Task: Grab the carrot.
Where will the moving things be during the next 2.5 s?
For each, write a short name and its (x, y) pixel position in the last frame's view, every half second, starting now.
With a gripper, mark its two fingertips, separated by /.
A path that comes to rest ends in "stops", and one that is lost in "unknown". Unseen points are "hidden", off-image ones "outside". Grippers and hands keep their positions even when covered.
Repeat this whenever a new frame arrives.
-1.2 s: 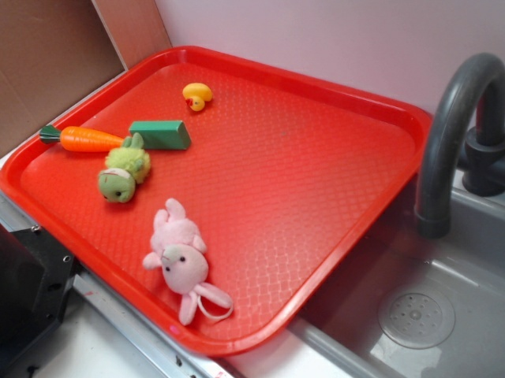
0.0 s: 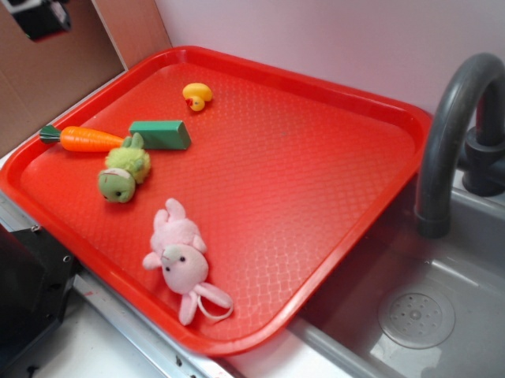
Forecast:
orange toy carrot: (84, 139) (84, 139) (84, 139) (84, 139) (87, 135) (92, 130)
robot's right gripper: outside/(50, 33) (30, 111)/(86, 81) (35, 145)/(66, 112) (49, 156)/(78, 123) (81, 163)/(112, 132) (96, 161)/(120, 139)

